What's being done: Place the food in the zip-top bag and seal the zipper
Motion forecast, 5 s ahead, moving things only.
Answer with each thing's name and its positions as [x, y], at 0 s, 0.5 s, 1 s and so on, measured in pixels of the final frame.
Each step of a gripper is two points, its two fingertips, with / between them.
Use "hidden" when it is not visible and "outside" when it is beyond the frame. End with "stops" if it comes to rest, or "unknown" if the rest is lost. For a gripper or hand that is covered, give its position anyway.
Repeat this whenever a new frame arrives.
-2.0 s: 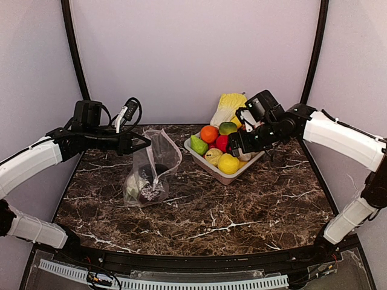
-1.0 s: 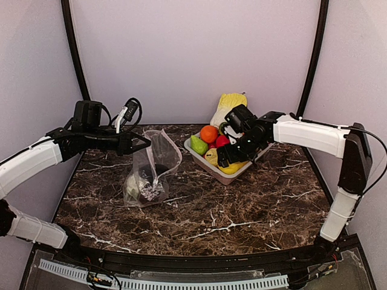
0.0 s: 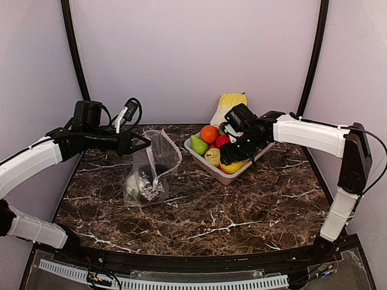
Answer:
yellow lemon: [231, 163] [234, 152] [233, 143] [219, 140] [190, 145] [165, 153] [161, 159] [156, 162] [156, 162] [157, 161] [163, 160]
right gripper: [221, 161]/[231, 165] [226, 148]/[235, 154] [225, 136]/[231, 142] [213, 134]/[216, 139] [183, 139]/[186, 145] [157, 147]/[160, 152] [154, 151]/[157, 158] [152, 152]/[154, 160] [151, 152]/[153, 160] [153, 147]/[156, 156] [168, 143]/[171, 149]

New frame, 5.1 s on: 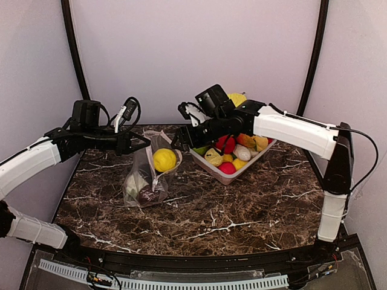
yellow lemon: [164, 160] [164, 160] [164, 159] [153, 156] [143, 189] [149, 183] [147, 178] [146, 176] [154, 174] [169, 178] [171, 185]
clear zip-top bag: [151, 170] [151, 170] [151, 169] [152, 156] [152, 169] [156, 165] [157, 163] [157, 163] [162, 164] [168, 163] [170, 166]
white and green cauliflower: [137, 185] [137, 185] [137, 185] [152, 179] [167, 195] [172, 187] [170, 188] [170, 189] [171, 191] [172, 193] [171, 196]
dark red apple: [149, 195] [149, 195] [149, 194] [151, 188] [152, 202] [155, 198] [152, 195] [151, 194] [151, 192] stops
left gripper: [151, 141]/[151, 144] [151, 141]/[151, 144] [150, 140]/[150, 143] [139, 122]/[139, 124] [134, 129]/[136, 133] [112, 143]/[121, 155] [124, 161]/[126, 166] [127, 159]/[127, 161] [131, 155]/[131, 158] [137, 153]/[137, 156] [137, 156]/[137, 158]
right gripper: [172, 142]/[175, 147] [175, 147]/[174, 152] [177, 150]/[176, 153] [164, 133]/[164, 136] [157, 144]/[157, 147] [163, 131]/[163, 134] [162, 129]/[162, 132] [164, 129]/[164, 132] [177, 121]/[177, 125] [196, 113]/[196, 118] [196, 122]/[197, 126]

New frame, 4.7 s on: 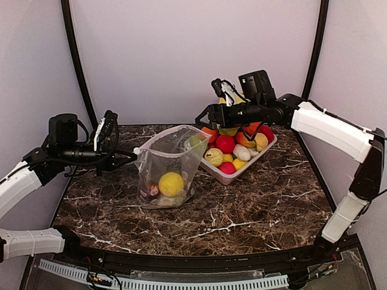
yellow lemon: [171, 184] [171, 185] [171, 185] [171, 181] [180, 187] [175, 198] [173, 201] stops
clear zip-top bag: [170, 166] [171, 167] [170, 166] [170, 162] [178, 169] [177, 179] [176, 182] [176, 182] [176, 185] stops
white and green cauliflower: [172, 196] [170, 197] [170, 197] [172, 194] [184, 203] [175, 215] [172, 218] stops
dark red apple: [151, 189] [150, 189] [150, 188] [151, 184] [161, 188] [155, 198] [152, 200] stops
left gripper: [137, 156]/[137, 158] [137, 156]/[137, 158] [137, 156]/[137, 158] [134, 148]/[134, 150] [135, 143]/[135, 146] [139, 152]/[139, 154] [140, 155]/[140, 157] [140, 155]/[140, 158] [139, 153]/[141, 159] [137, 147]/[142, 159] [142, 153]/[143, 157]
right gripper: [196, 118]/[197, 124] [196, 124]/[198, 129] [201, 130]/[202, 134] [205, 130]/[205, 133] [217, 127]/[216, 133] [215, 124]/[215, 131] [176, 119]/[168, 134] [154, 133]/[145, 151] [148, 147]/[147, 151] stops

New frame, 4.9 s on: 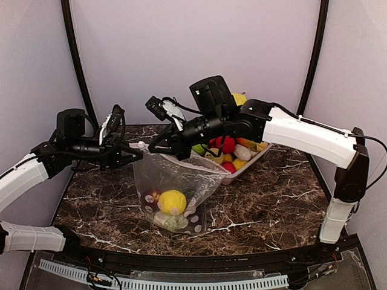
yellow lemon: [172, 202] [172, 203] [172, 203] [173, 202] [173, 201] [173, 201] [173, 200] [170, 198] [168, 196] [164, 193] [160, 191]
clear zip-top bag: [177, 185] [177, 186] [177, 187] [176, 185] [176, 185] [177, 185] [176, 185] [173, 183] [171, 181] [167, 180] [163, 178]
white and green cauliflower: [171, 219] [171, 219] [171, 220] [171, 219] [171, 218] [171, 218] [171, 218] [170, 216] [168, 215] [165, 213] [161, 211]
dark red apple: [151, 198] [151, 199] [151, 199] [152, 199] [153, 198] [153, 198] [152, 198] [151, 196] [150, 195] [148, 193] [146, 191]
left gripper: [141, 152]/[143, 157] [143, 154]/[143, 157] [143, 154]/[143, 156] [143, 154]/[143, 156] [143, 153]/[143, 155] [144, 152]/[144, 154] [144, 151]/[144, 154] [141, 148]/[141, 151] [138, 146]/[138, 148] [135, 143]/[135, 145] [132, 141]/[132, 143]
right gripper: [149, 147]/[149, 150] [148, 140]/[145, 148] [142, 140]/[139, 148] [138, 142]/[138, 146] [140, 143]/[141, 146] [143, 144]/[144, 147] [148, 145]/[148, 148] [154, 146]/[154, 149] [159, 146]/[160, 149] [166, 145]/[166, 148] [172, 144]/[173, 147]

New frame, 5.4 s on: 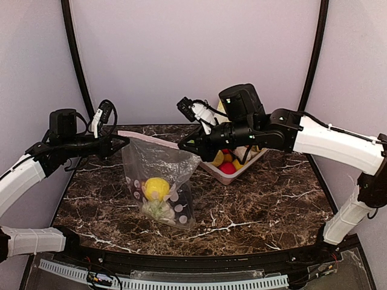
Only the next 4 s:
yellow lemon: [156, 189] [153, 187] [151, 186] [152, 185] [157, 177] [160, 169] [161, 164] stops
white and green cauliflower: [158, 210] [156, 208] [154, 207] [155, 206] [158, 201] [156, 195] [155, 190] stops
dark red apple: [144, 190] [143, 188] [141, 187] [142, 187] [143, 185] [145, 181] stops
left gripper: [130, 140]/[130, 142] [127, 139]/[127, 141] [124, 138]/[124, 141] [123, 137]/[126, 142] [113, 132]/[125, 142] [102, 132]/[110, 140] [85, 128]/[92, 135] [72, 130]/[79, 136] [66, 130]/[72, 137]
right gripper: [178, 144]/[179, 147] [184, 143]/[185, 146] [190, 143]/[190, 146] [191, 143]/[189, 148] [201, 136]/[189, 149] [234, 134]/[228, 142] [273, 131]/[269, 139] [291, 136]/[288, 145] [301, 138]/[298, 149]

